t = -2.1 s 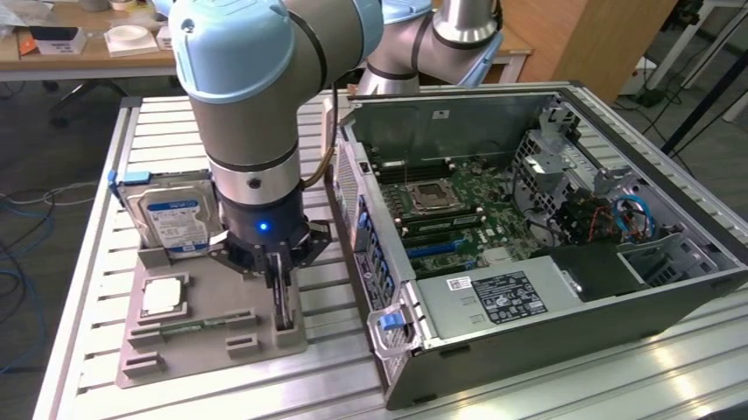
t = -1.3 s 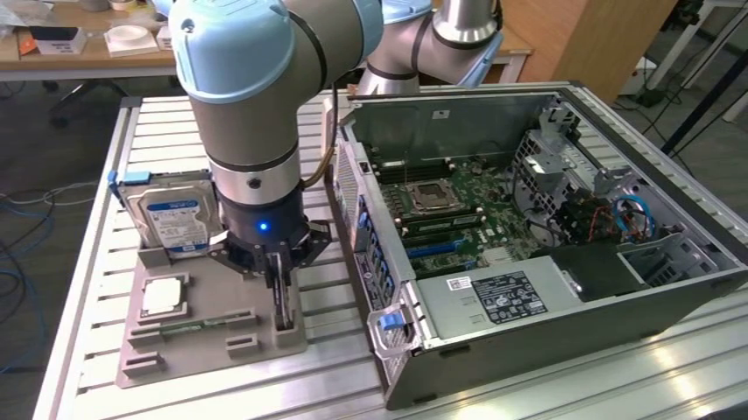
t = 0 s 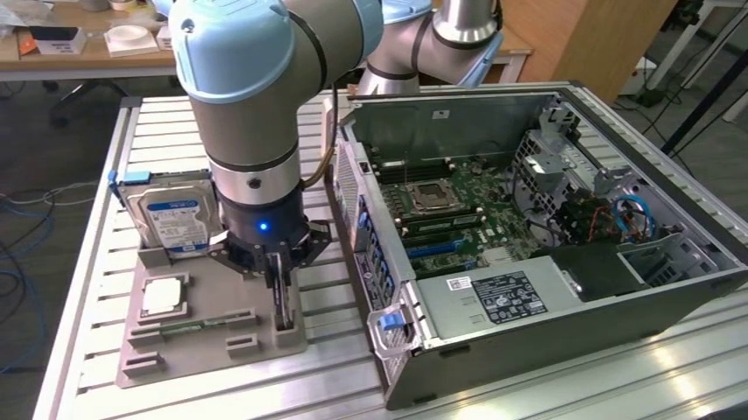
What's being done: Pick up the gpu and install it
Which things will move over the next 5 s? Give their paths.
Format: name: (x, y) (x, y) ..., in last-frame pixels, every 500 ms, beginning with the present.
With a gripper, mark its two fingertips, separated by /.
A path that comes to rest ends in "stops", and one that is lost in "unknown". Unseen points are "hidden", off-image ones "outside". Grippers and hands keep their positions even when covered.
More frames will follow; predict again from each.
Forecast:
graphics card: (277, 273) (277, 273) (277, 272) (277, 269) (276, 266) (276, 263) (275, 259) (274, 255) (273, 251) (273, 245) (273, 240)
gripper: (286, 280)/(272, 282) (286, 280)/(272, 282) (286, 279)/(272, 281) (285, 277)/(272, 278) (285, 274)/(271, 275) (284, 269)/(271, 271) (284, 265)/(270, 266) (284, 262)/(269, 263) (283, 256)/(269, 257) (282, 249)/(267, 250) (282, 245)/(267, 246)

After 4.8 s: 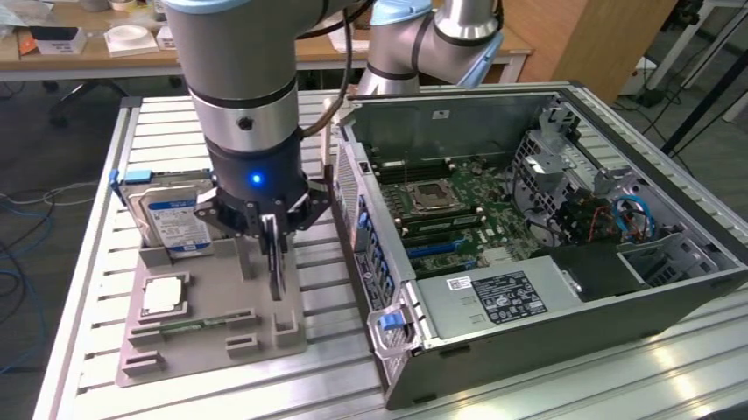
graphics card: (273, 241) (272, 237) (271, 231) (271, 225) (271, 221) (271, 221) (271, 220) (271, 220) (271, 218) (270, 214) (270, 210)
gripper: (282, 247)/(267, 248) (281, 241)/(266, 243) (281, 235)/(266, 237) (280, 228)/(264, 230) (280, 227)/(264, 229) (280, 227)/(264, 229) (280, 227)/(264, 228) (280, 226)/(265, 227) (280, 225)/(265, 226) (280, 222)/(264, 224) (279, 215)/(263, 216)

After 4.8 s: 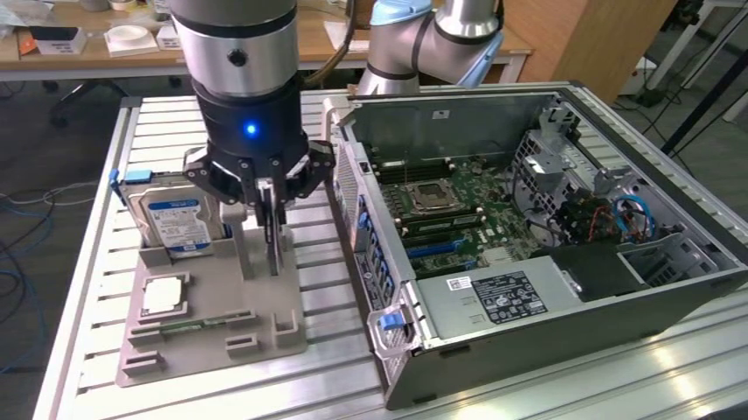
graphics card: (270, 211) (270, 208) (270, 205) (270, 202) (269, 199) (269, 197) (269, 193) (270, 187) (270, 184) stops
gripper: (280, 218)/(264, 219) (279, 213)/(263, 214) (279, 211)/(263, 212) (279, 209)/(263, 210) (278, 206)/(262, 207) (278, 203)/(262, 204) (278, 200)/(262, 202) (279, 189)/(262, 190) (279, 186)/(262, 187) stops

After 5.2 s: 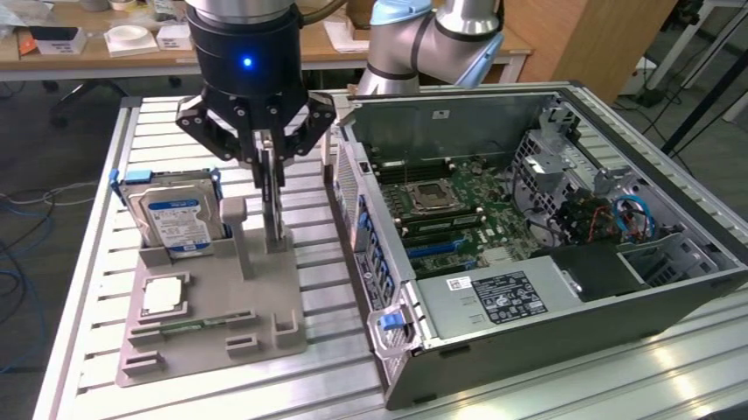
graphics card: (270, 180) (270, 178) (269, 176) (269, 175) (268, 173) (268, 169) (268, 168) (268, 166) (266, 150) (264, 139) (265, 137)
gripper: (278, 181)/(261, 182) (278, 180)/(261, 181) (277, 178)/(261, 179) (277, 177)/(260, 178) (277, 176)/(260, 177) (276, 172)/(259, 173) (276, 171)/(259, 172) (275, 168)/(258, 169) (274, 153)/(256, 153) (272, 138)/(254, 139) (273, 138)/(254, 138)

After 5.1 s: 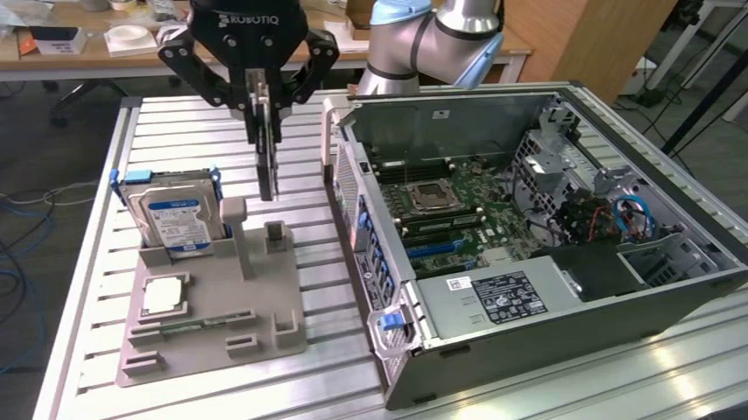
graphics card: (265, 136) (269, 136) (272, 136) (275, 136) (279, 135) (285, 135) (291, 134) (298, 133) (304, 133) (309, 133) (315, 132)
gripper: (274, 138)/(256, 138) (280, 137)/(262, 138) (280, 137)/(262, 138) (281, 137)/(263, 138) (286, 137)/(268, 137) (293, 136)/(275, 137) (299, 136)/(282, 136) (305, 135)/(288, 136) (311, 135)/(294, 136) (316, 135)/(299, 135) (321, 134)/(304, 135)

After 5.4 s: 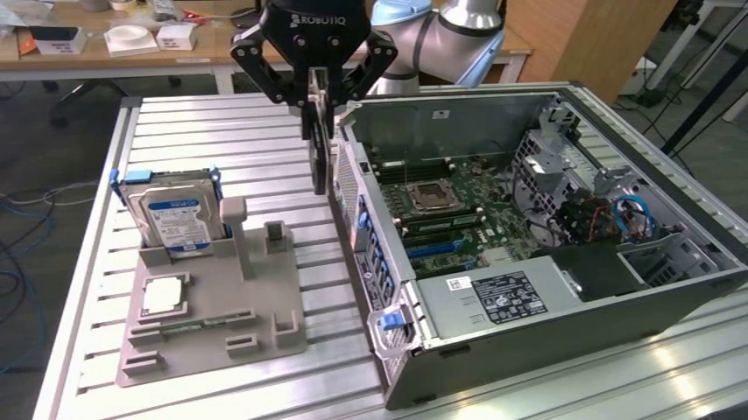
graphics card: (319, 132) (324, 131) (329, 131) (334, 131) (339, 130) (344, 129) (349, 129) (354, 129) (360, 129) (366, 129) (372, 128)
gripper: (325, 134)/(308, 135) (329, 134)/(313, 134) (334, 133)/(318, 134) (339, 133)/(322, 133) (344, 133)/(327, 133) (348, 132)/(331, 133) (352, 132)/(335, 132) (356, 132)/(340, 132) (362, 131)/(346, 132) (368, 131)/(352, 131) (373, 130)/(357, 131)

